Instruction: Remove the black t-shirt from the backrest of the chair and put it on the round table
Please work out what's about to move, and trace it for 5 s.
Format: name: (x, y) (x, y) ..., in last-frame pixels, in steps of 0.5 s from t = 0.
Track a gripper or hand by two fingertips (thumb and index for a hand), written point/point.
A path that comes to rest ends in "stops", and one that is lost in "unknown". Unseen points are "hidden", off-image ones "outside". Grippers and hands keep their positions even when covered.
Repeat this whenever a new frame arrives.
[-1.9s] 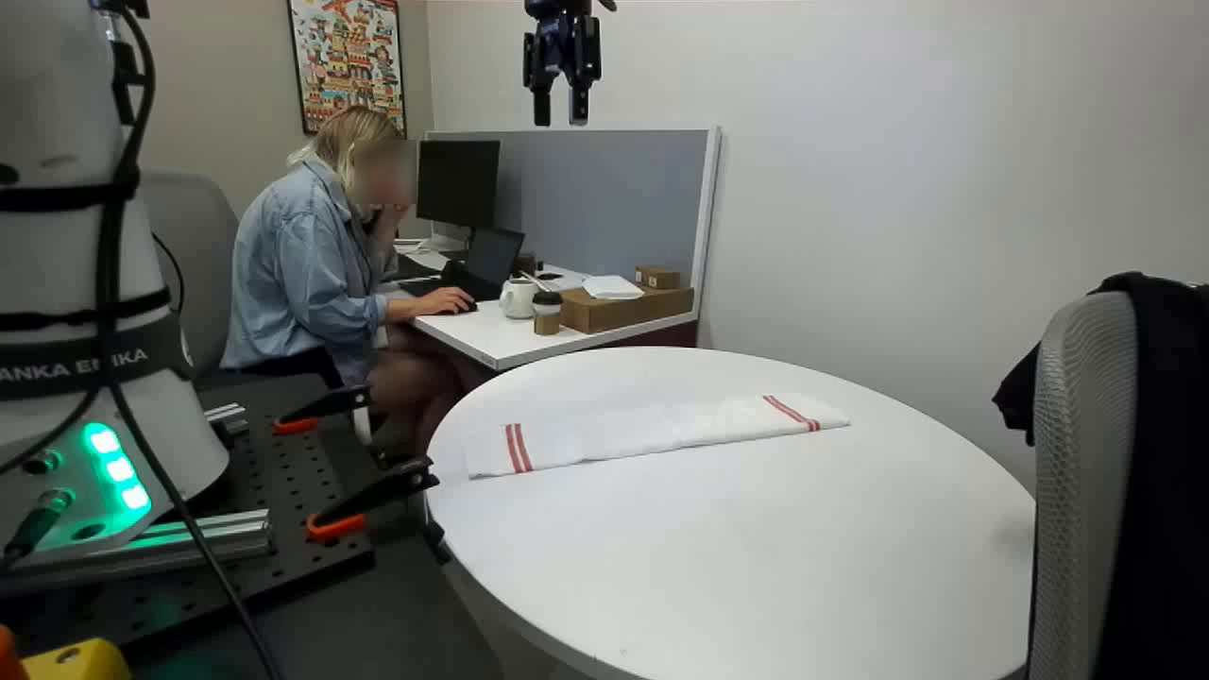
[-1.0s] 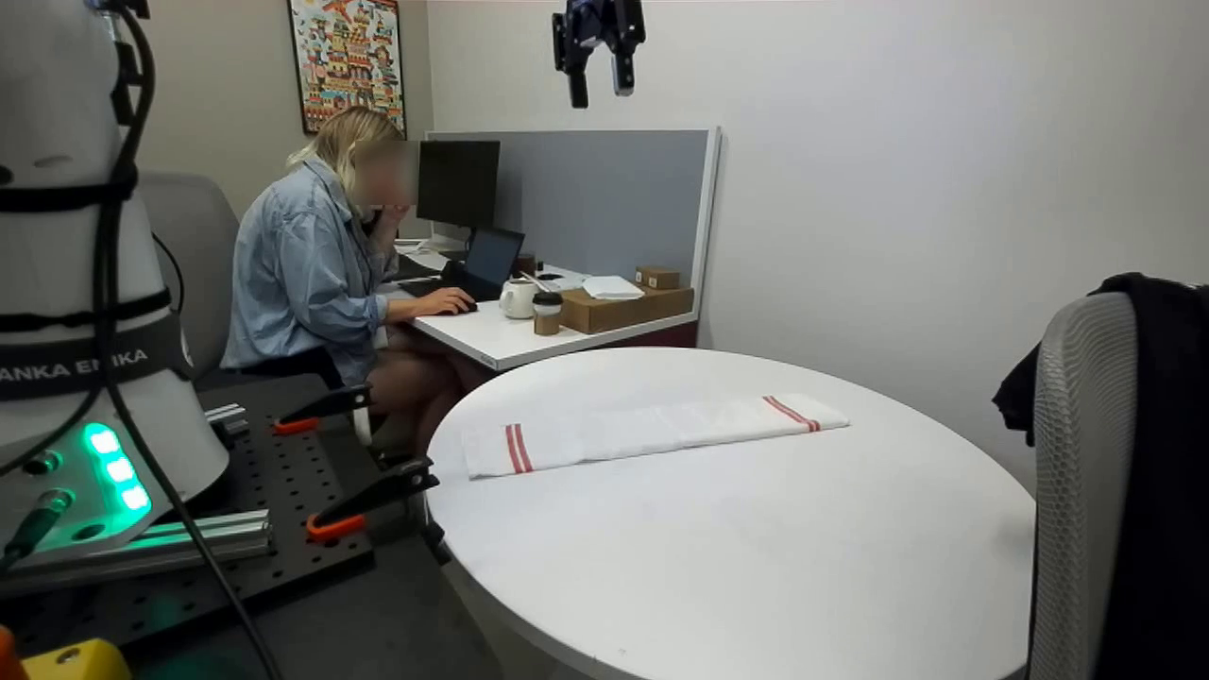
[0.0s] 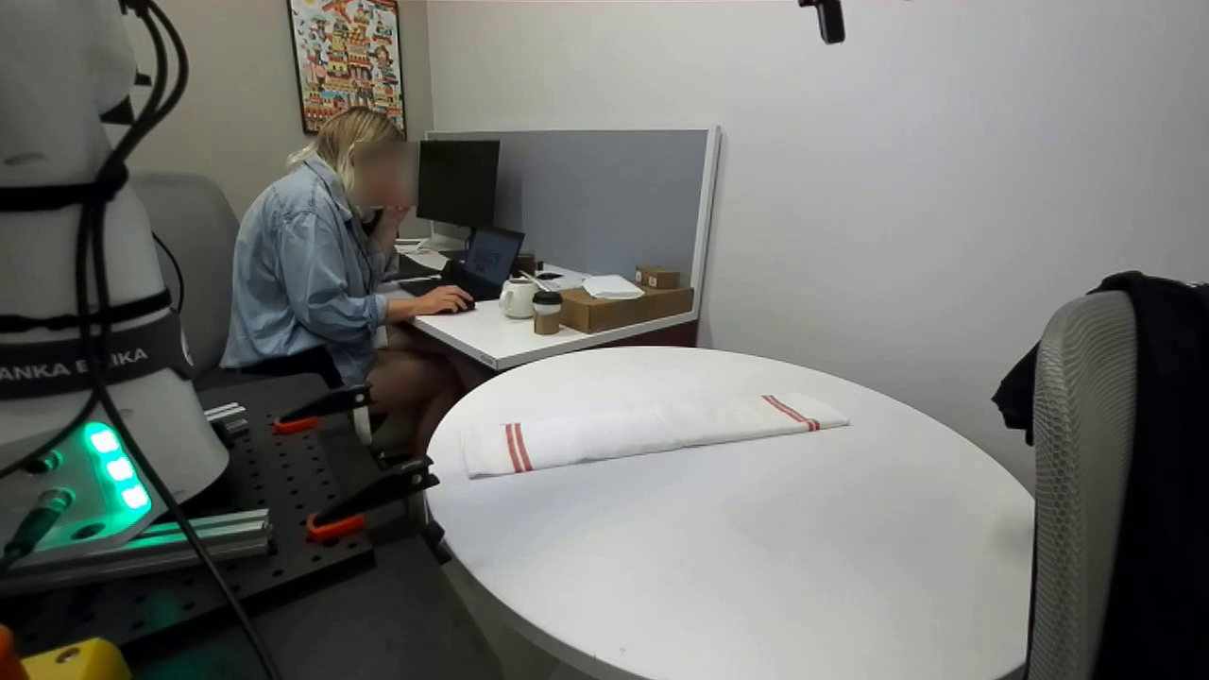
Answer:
black t-shirt: (1149, 450) (1149, 450) (1149, 450) (1149, 450) (1149, 450) (1149, 450) (1149, 450) (1149, 450) (1147, 439) (1131, 356) (1123, 199)
hand on the left: (391, 202)/(404, 187) (391, 202)/(404, 187) (391, 202)/(404, 187) (391, 202)/(404, 187) (391, 202)/(404, 187) (391, 202)/(404, 187) (391, 202)/(404, 187) (391, 202)/(404, 188) (391, 205)/(403, 195) (354, 199)/(359, 177) (358, 208)/(350, 194)
gripper: outside/(842, 43) (1030, 63)/(933, 108) (1135, 139)/(1007, 180) (1172, 192)/(1035, 222) (1201, 240)/(1063, 255) (1195, 268)/(1064, 275) (1160, 288)/(1084, 290) (1137, 288)/(1120, 288) (1148, 266)/(1134, 267) (1163, 143)/(1148, 145) outside

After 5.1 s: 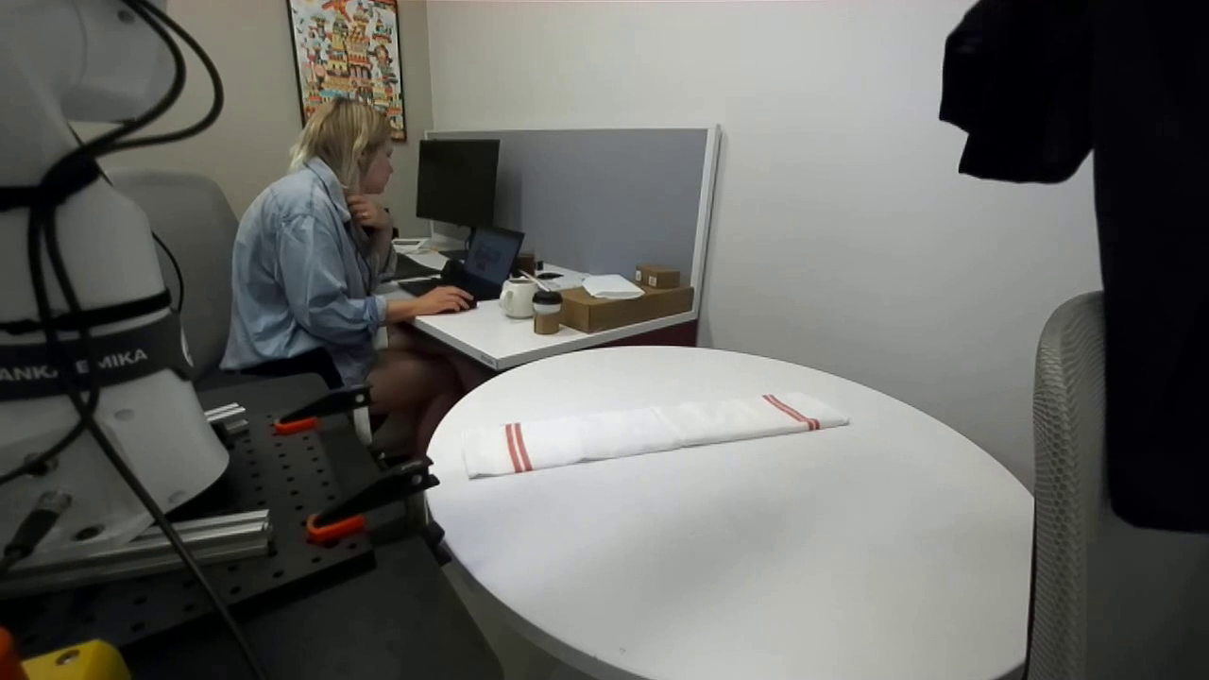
black t-shirt: (1122, 178) (1029, 64) (903, 19) (889, 47) (852, 123) (861, 185) (829, 257) (803, 325) (793, 369) (769, 404) (742, 434)
hand on the left: (359, 210)/(350, 196) (382, 227)/(379, 215) (383, 216)/(376, 206) (383, 208)/(373, 198) (387, 208)/(382, 196) stops
gripper: outside outside outside outside outside outside (886, 42)/(879, 43) (843, 131)/(837, 132) (812, 205)/(806, 204) (784, 253)/(778, 251) (729, 300)/(724, 298)

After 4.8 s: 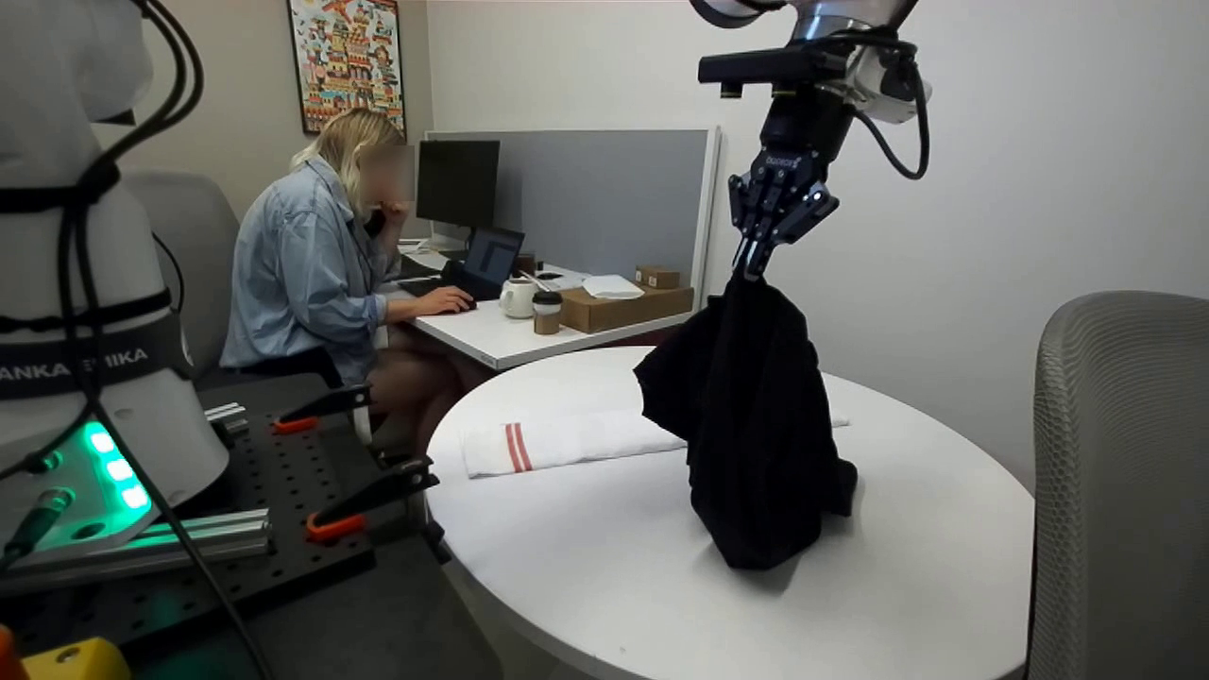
black t-shirt: (748, 423) (732, 450) (741, 459) (752, 468) (759, 475) stops
gripper: (751, 282)/(746, 280) (720, 322)/(714, 320) (757, 355)/(751, 353) (783, 378)/(777, 377) (801, 385)/(795, 384) (815, 394)/(793, 389) (846, 361)/(790, 351) (845, 291)/(785, 281) (782, 234)/(728, 227) (689, 220)/(640, 214) unknown

